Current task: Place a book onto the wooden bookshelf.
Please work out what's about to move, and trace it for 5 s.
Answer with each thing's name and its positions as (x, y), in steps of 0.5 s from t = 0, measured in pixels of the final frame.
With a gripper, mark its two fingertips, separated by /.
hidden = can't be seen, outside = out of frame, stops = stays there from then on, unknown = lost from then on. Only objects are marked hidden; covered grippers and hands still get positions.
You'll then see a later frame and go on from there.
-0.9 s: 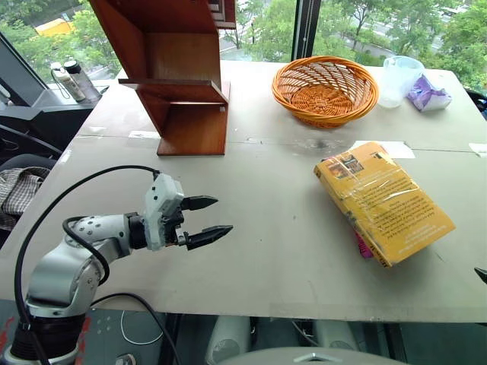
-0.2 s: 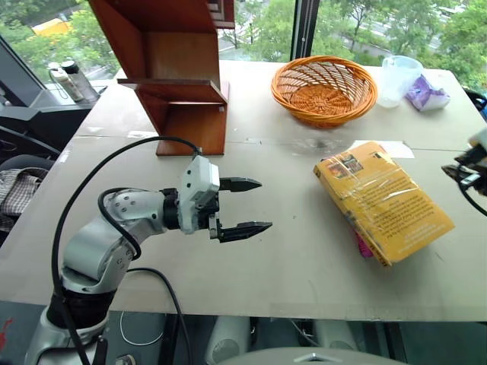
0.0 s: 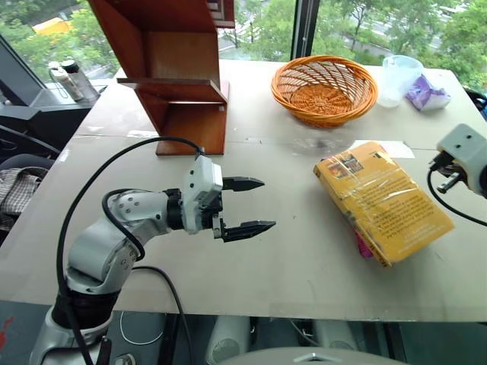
yellow book: (382, 202) (373, 202) (342, 204) (334, 206) (326, 208) (324, 208) (324, 208) (314, 155) (296, 66) (222, 21) (192, 51)
pink book: (378, 204) (370, 203) (342, 202) (342, 202) (342, 202) (342, 202) (342, 202) (342, 202) (342, 202) (342, 202) (339, 200)
left gripper: (265, 183)/(276, 223) (257, 198)/(268, 239) (248, 205)/(259, 243) (239, 207)/(251, 237) (229, 209)/(244, 231) (251, 214)/(261, 217) (282, 210)/(291, 207) (275, 159)/(284, 162) (244, 73)/(250, 87) (204, 18)/(206, 42) (178, 27)/(185, 61)
right gripper: (417, 187)/(423, 198) (390, 194)/(396, 203) (363, 197)/(367, 206) (377, 198)/(376, 211) (391, 200)/(384, 216) (428, 192)/(419, 234) (420, 177)/(420, 227) (411, 163)/(410, 209) (407, 144)/(401, 185) (407, 128)/(395, 165) (413, 105)/(386, 141)

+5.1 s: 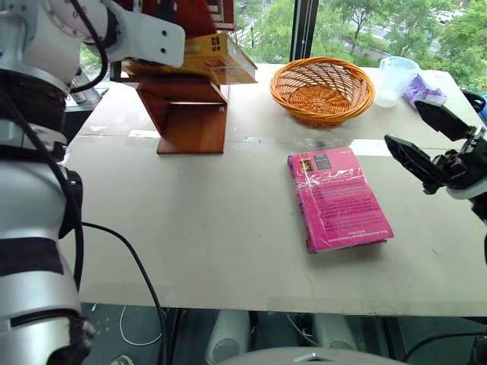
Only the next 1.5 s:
yellow book: (190, 59) (187, 63) (182, 67) (177, 71)
left gripper: (174, 30)/(183, 67) (172, 6)/(181, 70) (203, 57)/(216, 106) (244, 124)/(260, 151)
right gripper: (414, 100)/(384, 135) (406, 102)/(376, 138) (414, 120)/(387, 155) (425, 143)/(401, 175)

